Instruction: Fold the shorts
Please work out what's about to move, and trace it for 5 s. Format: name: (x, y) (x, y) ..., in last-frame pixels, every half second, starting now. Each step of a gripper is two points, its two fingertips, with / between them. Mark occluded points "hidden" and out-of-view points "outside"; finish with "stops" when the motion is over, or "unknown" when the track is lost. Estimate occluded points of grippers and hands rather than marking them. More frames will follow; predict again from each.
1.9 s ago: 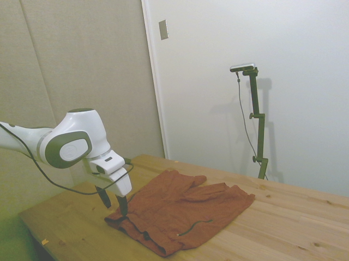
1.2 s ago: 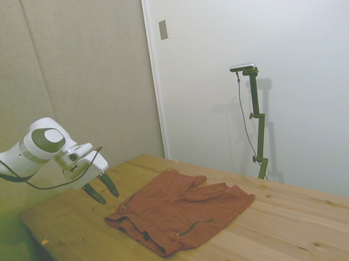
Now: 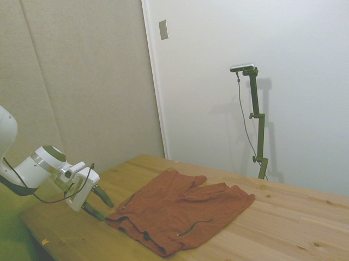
rust-orange shorts: (179, 211) (179, 211) (179, 211) (179, 211) (180, 210) (183, 210) (184, 211) (185, 212) (186, 213) stops
gripper: (111, 205)/(103, 217) (120, 207)/(112, 218) (120, 209)/(113, 219) (118, 214)/(114, 219) (116, 208)/(116, 208) (136, 185)/(136, 185) (143, 181)/(143, 181) (151, 193)/(151, 193) (152, 219)/(152, 219) (164, 240)/(164, 240) (171, 251)/(167, 244)

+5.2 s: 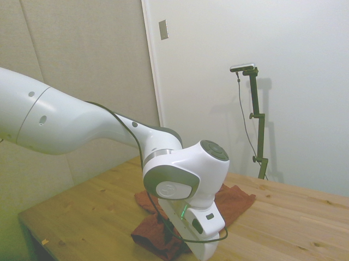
gripper: (176, 254)/(169, 244) (172, 221)/(158, 206) (140, 203)/(122, 200) (141, 189)/(126, 198) (140, 189)/(127, 202) (146, 193)/(133, 204) (156, 190)/(144, 201) (159, 190)/(146, 201) (156, 194)/(148, 201) (154, 199)/(151, 201) (154, 194)/(154, 194)

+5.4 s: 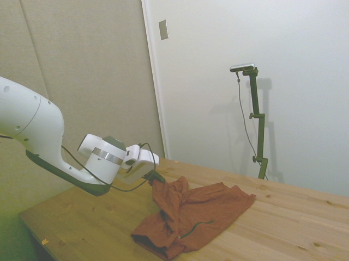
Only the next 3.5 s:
rust-orange shorts: (191, 215) (193, 215) (194, 215) (195, 214) (196, 215) (198, 217) stops
gripper: (163, 181)/(163, 181) (181, 171)/(181, 171) (197, 164)/(197, 164) (214, 165)/(214, 165) (235, 179)/(235, 179) (235, 186)/(235, 186) (242, 186)/(236, 182) (241, 183)/(227, 175)

